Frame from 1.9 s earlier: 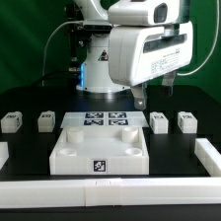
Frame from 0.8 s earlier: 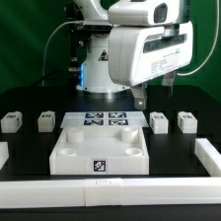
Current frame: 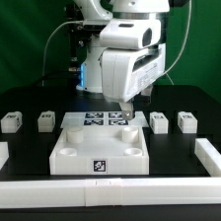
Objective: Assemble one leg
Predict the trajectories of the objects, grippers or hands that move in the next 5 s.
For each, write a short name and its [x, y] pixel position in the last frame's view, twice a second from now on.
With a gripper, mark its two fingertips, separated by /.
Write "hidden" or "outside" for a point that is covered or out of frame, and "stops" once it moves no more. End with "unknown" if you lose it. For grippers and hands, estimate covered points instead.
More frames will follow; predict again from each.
white square tabletop: [100, 151] [100, 151] [100, 151] [100, 151] [100, 151] [100, 151] [100, 151] [102, 151] [103, 151] [114, 154] [137, 159]
gripper: [130, 118]/[143, 106] [125, 118]/[139, 107] [122, 119]/[126, 107] [120, 120]/[123, 108] [115, 128]/[113, 115] [111, 138]/[110, 123] [111, 142]/[110, 126] [111, 137]/[110, 131] [111, 135]/[111, 133] [114, 136]/[114, 134] [141, 142]/[140, 140]

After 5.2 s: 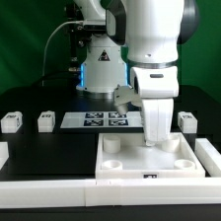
white square tabletop: [147, 161] [153, 162] [160, 163] stops
gripper: [149, 143]/[149, 141] [159, 145]/[158, 143] [160, 148]/[157, 142] [160, 153]/[155, 137] [156, 141]/[154, 127] [150, 125]/[152, 114] [144, 125]/[160, 115] [155, 118]/[186, 115] [173, 120]/[205, 117] [170, 118]/[200, 116] [174, 119]/[204, 119]

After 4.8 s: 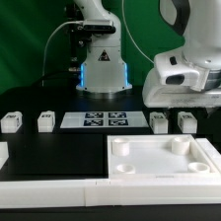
white table leg with tags: [187, 122] [187, 122] [187, 122] [187, 122] [186, 122] [184, 118] [183, 110] [184, 107] [186, 108] [187, 110] [189, 115]
gripper: [172, 118]/[202, 117] [177, 121]/[206, 121] [175, 120]/[203, 119] [175, 127]/[204, 125] [176, 127]/[199, 127] [181, 127]/[194, 127] [181, 117]/[194, 117] [179, 95]/[193, 95] [182, 101]/[197, 102] [182, 107]/[197, 105] [186, 108]/[200, 106]

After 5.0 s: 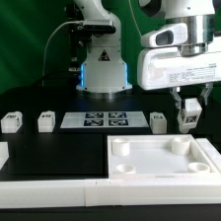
white table leg with tags: [189, 115] [189, 115] [189, 110] [190, 98] [188, 92] [187, 97] [190, 103] [192, 109] [193, 114] [194, 120] [198, 124]
gripper: [186, 108]/[200, 106] [184, 108]/[199, 105] [184, 106]/[198, 104] [185, 85]/[200, 83] [183, 78]/[198, 76] [181, 80]/[197, 78] [185, 87]/[202, 85] [184, 88]/[201, 86] [184, 97]/[201, 96] [187, 101]/[204, 100] [189, 104]/[207, 102]

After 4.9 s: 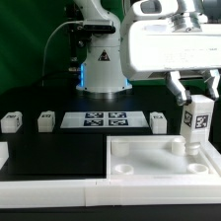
white table leg with tags: [197, 123] [202, 129] [203, 137] [203, 141] [203, 146] [201, 147] stops
gripper: [189, 103]/[207, 102] [194, 108]/[212, 107] [197, 118]/[215, 116] [196, 120]/[213, 118] [196, 127]/[213, 125] [195, 129]/[212, 127] [185, 131]/outside [182, 125]/[219, 121] [189, 129]/outside [190, 124]/outside [184, 128]/[219, 118]

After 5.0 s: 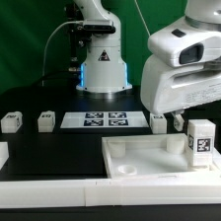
white square tabletop: [157, 163] [157, 163] [157, 163] [157, 163] [158, 163] [160, 163] stops
gripper: [184, 128]/[219, 118] [181, 130]/[217, 121] [180, 131]/[217, 122] [180, 139]/[219, 130] [169, 143]/[208, 135] [191, 139]/[208, 135] [191, 139]/[210, 136] [190, 138]/[210, 138] [196, 136]/[210, 139] [184, 137]/outside [181, 140]/outside

